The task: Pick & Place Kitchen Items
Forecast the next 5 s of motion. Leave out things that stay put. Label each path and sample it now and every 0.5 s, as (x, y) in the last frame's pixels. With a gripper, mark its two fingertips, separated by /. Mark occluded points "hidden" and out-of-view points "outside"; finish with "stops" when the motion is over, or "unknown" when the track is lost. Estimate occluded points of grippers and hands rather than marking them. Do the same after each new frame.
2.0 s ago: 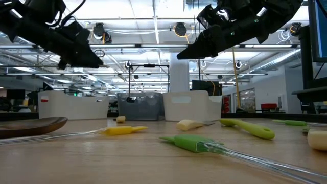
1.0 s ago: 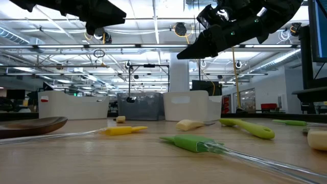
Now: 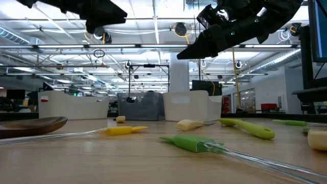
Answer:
dark wooden spoon: (28, 127) (28, 127) (28, 127) (28, 127) (28, 127) (28, 127) (29, 128) (46, 127) (67, 123) (68, 123) (72, 112)
robot's left gripper: (126, 19)/(127, 14) (137, 7)/(138, 2) (139, 13)/(140, 3) (122, 47)/(121, 33) (24, 105)/(16, 92) outside outside (28, 139)/(28, 140) (79, 128)/(81, 130) (52, 130)/(55, 135) (48, 126)/(48, 126)
robot's right gripper: (181, 56)/(181, 57) (181, 55)/(180, 56) (178, 48)/(178, 49) stops

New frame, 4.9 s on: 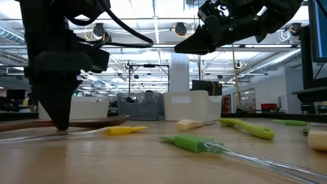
dark wooden spoon: (67, 123) (88, 66) (90, 63) (77, 69) (71, 80) (67, 93) (61, 99) (59, 99) stops
robot's left gripper: (43, 131)/(44, 132) (97, 69)/(97, 69) (92, 65)/(93, 65) (76, 72)/(77, 72) (62, 82)/(63, 83) (68, 94)/(69, 94) (64, 102)/(65, 102) (60, 101)/(64, 103) (59, 88)/(61, 91) (84, 68)/(87, 69) (107, 51)/(110, 50)
robot's right gripper: (178, 48)/(178, 50) (178, 48)/(178, 50) (178, 48)/(178, 50) (178, 48)/(178, 50) (178, 48)/(178, 50) (178, 48)/(178, 50) (178, 49)/(178, 50) (178, 49)/(178, 50) (178, 49)/(178, 50) (178, 49)/(178, 51) (202, 67)/(193, 69)

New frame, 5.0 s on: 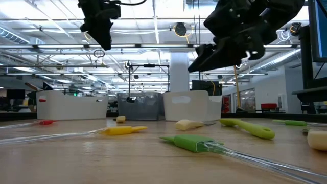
lime green spoon: (247, 127) (247, 127) (247, 127) (247, 127) (240, 127) (231, 121) (209, 92) (198, 85) (186, 64) (175, 49) (172, 53)
robot's left gripper: (107, 51)/(110, 50) (108, 51)/(110, 51) (107, 51)/(110, 51) (107, 51)/(109, 51) (107, 51)/(109, 51) (110, 50)/(113, 50) (126, 42)/(127, 41) (143, 46)/(145, 45) (151, 50)/(151, 48) (151, 47)/(151, 46) (155, 40)/(154, 37)
robot's right gripper: (202, 67)/(193, 69) (223, 61)/(207, 66) (241, 82)/(222, 85) (253, 122)/(234, 120) (247, 133)/(238, 131) (240, 123)/(235, 122) (210, 89)/(207, 88) (201, 86)/(199, 85) (183, 64)/(182, 63) (173, 46)/(173, 46) (169, 52)/(169, 51)

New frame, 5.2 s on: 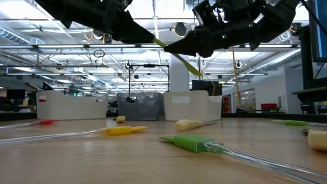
dark wooden spoon: (56, 99) (56, 99) (56, 99) (56, 99) (56, 99) (56, 99) (56, 99) (56, 99) (56, 99) (57, 99) (63, 100)
lime green spoon: (171, 52) (171, 52) (171, 52) (163, 51) (132, 47) (102, 52) (78, 66) (72, 72) (73, 83) (75, 91) (76, 99)
robot's left gripper: (155, 40)/(154, 37) (155, 37)/(155, 36) (155, 39)/(155, 38) (149, 42)/(149, 41) (122, 32)/(123, 32) (92, 35)/(94, 35) (70, 53)/(72, 54) (66, 60)/(68, 61) (68, 69)/(71, 70) (71, 79)/(73, 80) (65, 86)/(68, 88)

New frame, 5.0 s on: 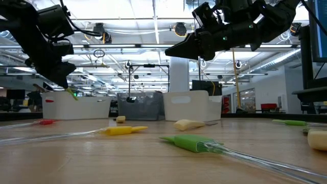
wooden-handled knife: (194, 124) (194, 124) (194, 124) (194, 124) (194, 124) (194, 124) (197, 124) (201, 122) (195, 99) (187, 52) (183, 53)
robot's left gripper: (65, 86)/(68, 88) (65, 83)/(72, 86) (90, 70)/(95, 68) (94, 67)/(98, 64) (104, 73)/(107, 70) (108, 72)/(112, 69) stops
robot's right gripper: (169, 54)/(169, 52) (169, 53)/(169, 52) (169, 53)/(169, 52) (169, 53)/(169, 52) (192, 70)/(184, 71) (199, 106)/(190, 106) (202, 125)/(192, 125) (200, 128)/(196, 127) (189, 96)/(185, 96) (185, 45)/(181, 43) (176, 47)/(174, 46)

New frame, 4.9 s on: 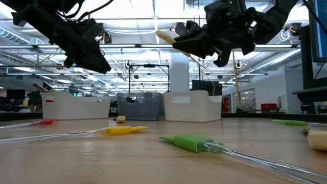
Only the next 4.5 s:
wooden-handled knife: (182, 50) (183, 72) (187, 93) (184, 103) (184, 103) (184, 103) (184, 103) (184, 103) (188, 103) (200, 103)
grey plastic bin: (141, 106) (141, 106) (139, 106) (139, 106) (139, 106) (139, 106) (139, 106) (139, 106) (144, 106) (163, 106)
white plastic bin: (193, 106) (193, 106) (191, 106) (193, 106) (193, 106) (193, 106) (193, 106) (193, 106) (195, 106) (204, 106)
robot's left gripper: (108, 72)/(111, 70) (109, 71)/(113, 68) (109, 71)/(112, 68) (109, 71)/(112, 68) (109, 71)/(112, 68) (111, 72)/(116, 67) (128, 84)/(133, 78) (123, 96)/(131, 93) (118, 118)/(127, 117) (105, 124)/(113, 124)
robot's right gripper: (176, 45)/(174, 43) (175, 67)/(173, 65) (175, 87)/(174, 86) (177, 90)/(176, 88) (175, 85)/(173, 82) (171, 62)/(169, 61) (171, 58)/(167, 57) stops

